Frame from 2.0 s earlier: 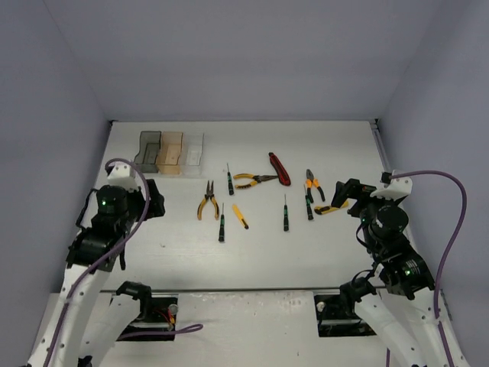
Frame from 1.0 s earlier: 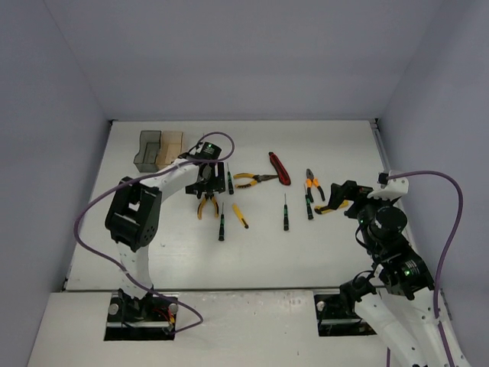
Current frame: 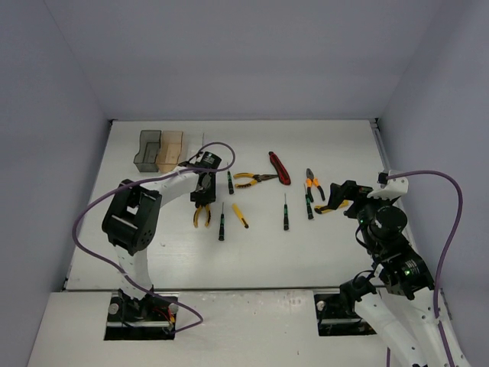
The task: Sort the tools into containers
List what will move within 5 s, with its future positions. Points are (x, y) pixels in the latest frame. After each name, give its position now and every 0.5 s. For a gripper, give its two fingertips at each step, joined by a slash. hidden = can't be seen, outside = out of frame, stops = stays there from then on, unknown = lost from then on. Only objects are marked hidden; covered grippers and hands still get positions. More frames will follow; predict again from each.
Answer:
yellow-black needle-nose pliers: (202, 209) (202, 209) (202, 209) (202, 209) (202, 209) (202, 209) (202, 209) (202, 209) (202, 208) (195, 205) (171, 182)
left gripper: (198, 205)/(207, 204) (196, 206)/(211, 203) (199, 197)/(209, 197) (197, 198)/(211, 196) (194, 200)/(215, 194) (190, 217)/(213, 217) (191, 217)/(214, 217) (192, 217)/(208, 217) (193, 217)/(201, 216) (185, 216)/(190, 215) (162, 189)/(166, 188)

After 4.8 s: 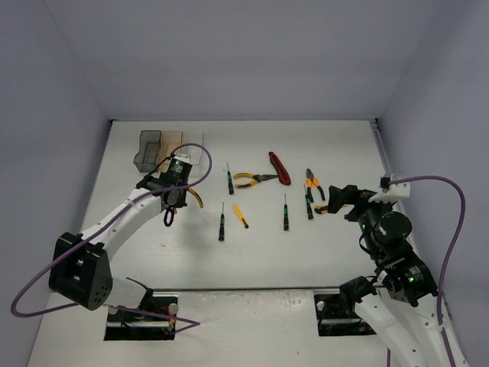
yellow-black needle-nose pliers: (183, 194) (153, 163) (150, 159) (150, 157) hidden hidden hidden hidden hidden (147, 155) (147, 155)
left gripper: (172, 206)/(176, 206) (147, 163)/(151, 162) (146, 161)/(151, 160) (148, 160)/(153, 160) (151, 157)/(155, 157) (153, 156)/(157, 156) (151, 157)/(159, 157) (149, 154)/(163, 154) (169, 145)/(187, 148) (219, 170)/(236, 166) (245, 189)/(258, 179)
right gripper: (329, 212)/(345, 218) (328, 213)/(345, 219) (323, 211)/(340, 217) (321, 210)/(338, 216) (321, 210)/(338, 216) (320, 209)/(337, 216) (320, 210)/(337, 216) (320, 211)/(337, 216) (320, 211)/(337, 216) (317, 212)/(335, 217) (314, 214)/(333, 218)

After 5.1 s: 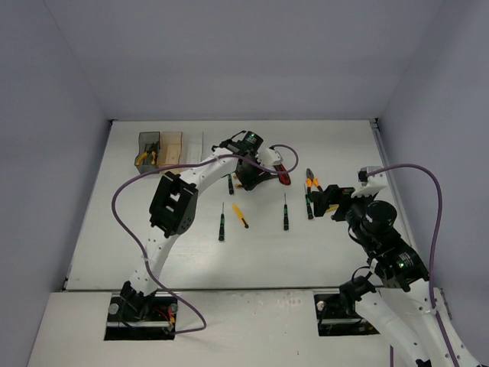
yellow-black long-nose pliers: (254, 180) (253, 180) (251, 160) (231, 148) (180, 152) (145, 155) (139, 156) (141, 155) (146, 157) stops
green-black screwdriver: (230, 180) (230, 180) (220, 180) (212, 180) (208, 179) stops
left gripper: (246, 190)/(258, 180) (247, 188)/(251, 184) (243, 172)/(247, 168) (223, 163)/(227, 160) (178, 162)/(182, 160) (143, 161)/(149, 161) (135, 161)/(141, 160) (137, 159)/(143, 159) (142, 160)/(150, 159) (141, 154)/(155, 153) (143, 152)/(165, 149)

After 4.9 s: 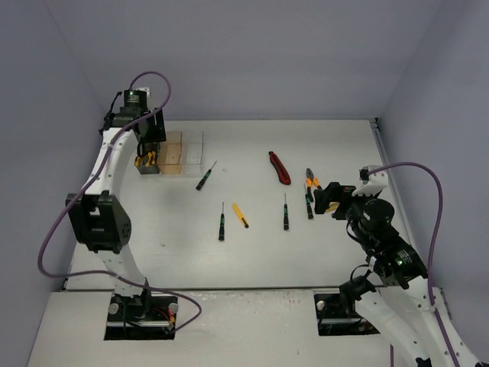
orange-black combination pliers: (313, 184) (313, 184) (313, 184) (313, 184) (311, 177) (291, 166) (268, 165) (250, 167) (248, 167) (245, 170) (243, 172)
green-black screwdriver: (308, 204) (308, 204) (308, 204) (308, 204) (293, 206) stops
left gripper: (142, 143)/(164, 140) (148, 188)/(171, 187) (148, 208)/(172, 207) (149, 209)/(172, 208) (151, 209)/(174, 208) (188, 201)/(207, 193) (224, 194)/(239, 181) (239, 194)/(252, 183) (240, 193)/(251, 182) (239, 192)/(248, 183) (237, 189)/(243, 182)
right gripper: (315, 212)/(333, 217) (312, 195)/(329, 200) (312, 190)/(326, 194) (315, 191)/(323, 192) (316, 189)/(320, 190) (297, 176)/(301, 180) (273, 173)/(277, 178) (255, 176)/(259, 180) (253, 176)/(256, 180) (250, 178)/(254, 182) (248, 179)/(252, 183)

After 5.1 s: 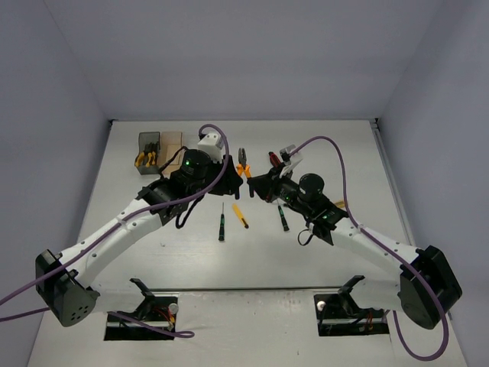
orange-black combination pliers: (243, 172) (244, 174) (244, 175) (214, 166) (161, 146) (150, 148) (149, 152) (150, 153) hidden (151, 154) (151, 154)
left gripper: (237, 188)/(242, 182) (238, 188)/(243, 183) (240, 188)/(244, 184) (210, 178)/(214, 175) (158, 158)/(161, 155) (146, 155)/(150, 152) (139, 158)/(146, 154) (129, 157)/(143, 152) (151, 164)/(170, 162) (196, 205)/(217, 206) (211, 223)/(231, 224)
right gripper: (248, 180)/(251, 183) (247, 182)/(254, 191) (247, 184)/(256, 198) (250, 187)/(261, 205) (259, 188)/(271, 209) (266, 195)/(277, 215) (267, 197)/(278, 217) (267, 198)/(278, 218) (270, 199)/(281, 219) (276, 199)/(285, 219) (279, 204)/(287, 223)

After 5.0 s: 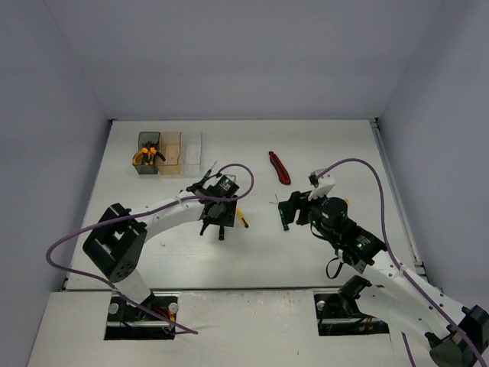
green-black screwdriver: (222, 225) (220, 225) (180, 160) (173, 154) (170, 152) (172, 154) stops
left gripper: (212, 224)/(231, 226) (217, 226)/(224, 227) (177, 162)/(183, 161) (171, 156)/(176, 155) (167, 153)/(173, 152) (163, 151)/(175, 150) (160, 152)/(173, 150) (158, 157)/(166, 156) (164, 159)/(169, 158) (170, 159)/(174, 159) (170, 159)/(174, 159)

